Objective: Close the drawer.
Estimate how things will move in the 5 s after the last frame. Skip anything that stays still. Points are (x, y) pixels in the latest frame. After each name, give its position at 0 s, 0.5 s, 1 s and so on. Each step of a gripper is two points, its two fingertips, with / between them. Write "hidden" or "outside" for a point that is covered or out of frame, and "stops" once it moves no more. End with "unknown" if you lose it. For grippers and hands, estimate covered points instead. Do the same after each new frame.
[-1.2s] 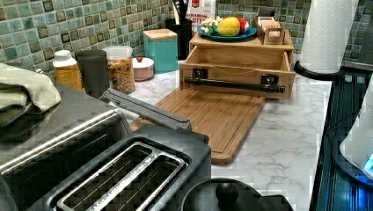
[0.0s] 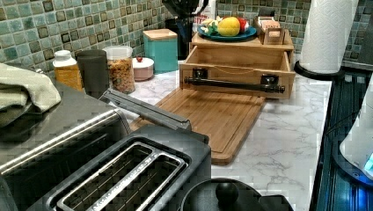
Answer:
wooden drawer with black handle: (237, 72) (237, 72) (237, 72) (237, 72) (237, 72) (238, 67) (239, 62) (240, 57) stops
black robot gripper: (186, 43)/(184, 41) (194, 63)/(192, 61) (203, 78)/(201, 76) (217, 91)/(215, 88) (231, 94)/(230, 92) (233, 87)/(231, 85) (235, 80)/(233, 78) (236, 71)/(235, 69) stops

